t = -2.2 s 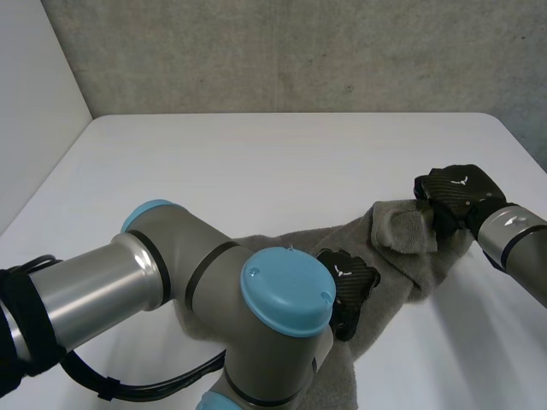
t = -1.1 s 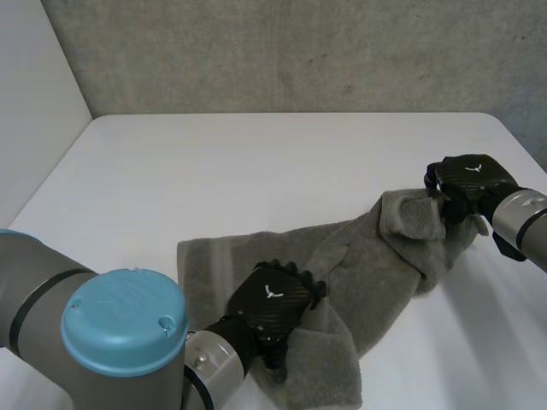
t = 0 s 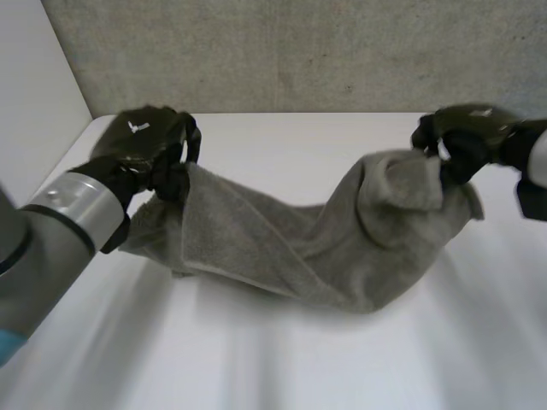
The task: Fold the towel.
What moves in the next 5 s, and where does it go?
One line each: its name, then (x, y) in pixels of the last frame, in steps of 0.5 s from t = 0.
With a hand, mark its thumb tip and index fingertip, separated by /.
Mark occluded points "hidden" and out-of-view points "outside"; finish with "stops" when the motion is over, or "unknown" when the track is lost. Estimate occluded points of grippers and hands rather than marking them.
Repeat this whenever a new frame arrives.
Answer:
gray towel: (316, 235) (282, 245) (282, 245) (275, 241) (274, 204) (285, 97) (269, 199) (268, 221) (265, 224) (261, 228) (258, 231)
left black-gloved robot hand: (179, 195)/(193, 161) (192, 202)/(206, 135) (197, 237)/(219, 164) (195, 222)/(211, 173) (193, 209)/(205, 181) outside (141, 213)/(153, 190) (148, 252)/(161, 225) (127, 228)/(139, 195) (106, 203)/(117, 165) (91, 191)/(102, 149)
right black-gloved robot hand: (450, 179)/(421, 147) (410, 204)/(393, 144) (420, 256)/(385, 188) (402, 249)/(374, 200) (402, 198)/(382, 170) (448, 61)/(430, 46) (396, 227)/(371, 196) (399, 262)/(372, 228) (411, 251)/(387, 215) (422, 239)/(401, 202) (426, 248)/(404, 207)

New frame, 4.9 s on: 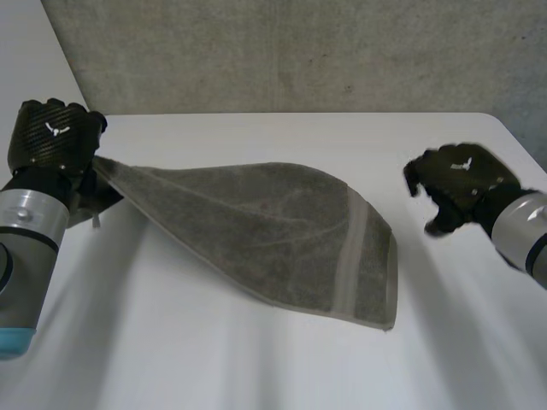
gray towel: (258, 231) (258, 234) (258, 235) (258, 235) (258, 235) (258, 235) (258, 235) (258, 235) (258, 235) (256, 205) (325, 231)
left black-gloved robot hand: (89, 184)/(100, 141) (99, 220)/(109, 179) (101, 227)/(111, 186) (101, 227)/(111, 186) (102, 224)/(113, 181) (108, 228)/(119, 183) (115, 238)/(126, 193) (115, 239)/(127, 195) (115, 239)/(127, 195) (99, 208)/(111, 167) (128, 207)/(144, 164)
right black-gloved robot hand: (432, 230)/(413, 191) (401, 319)/(369, 269) (392, 319)/(364, 276) (392, 312)/(366, 276) (412, 264)/(390, 236) (415, 267)/(388, 235) (398, 325)/(360, 278) (394, 324)/(360, 275) (384, 305)/(354, 266) (430, 196)/(409, 162) (473, 169)/(450, 143)

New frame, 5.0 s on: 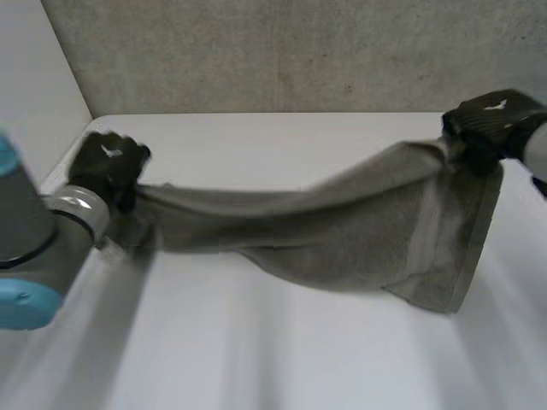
gray towel: (325, 231) (293, 175) (284, 191) (301, 242) (312, 251) (312, 251) (301, 247) (287, 243) (288, 246) (303, 249) (322, 253)
left black-gloved robot hand: (128, 207)/(144, 164) (148, 158)/(157, 122) (130, 192)/(142, 149) (126, 250)/(143, 207) (163, 240)/(175, 204) (186, 221)/(196, 173) (169, 209)/(182, 150) (144, 196)/(161, 134) (158, 212)/(178, 152) (171, 232)/(194, 170) (184, 254)/(210, 189)
right black-gloved robot hand: (473, 169)/(450, 143) (439, 139)/(422, 111) (466, 187)/(444, 153) (500, 232)/(471, 192) (473, 232)/(452, 200) (452, 241)/(437, 197) (471, 228)/(453, 166) (490, 213)/(470, 144) (464, 264)/(443, 211) (477, 273)/(457, 229) (499, 272)/(480, 235)

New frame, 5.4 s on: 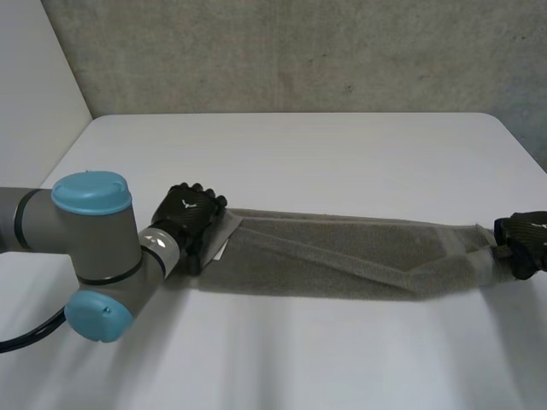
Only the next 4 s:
gray towel: (338, 256) (347, 254) (357, 252) (299, 249) (289, 256) (291, 258) (299, 257) (296, 253) (273, 251)
left black-gloved robot hand: (195, 271)/(222, 203) (192, 261)/(217, 189) (190, 251)/(212, 175) (158, 214)/(173, 132) (163, 214)/(177, 133) (193, 220)/(209, 135) (238, 262)/(258, 183) (215, 249)/(225, 170) (185, 221)/(186, 138)
right black-gloved robot hand: (516, 272)/(499, 240) (532, 258)/(522, 218) (545, 243)/(544, 196) (303, 187)/(275, 155) (225, 288)/(196, 259) (306, 255)/(261, 190) (386, 268)/(354, 218) (332, 286)/(307, 253) (232, 318)/(204, 296)

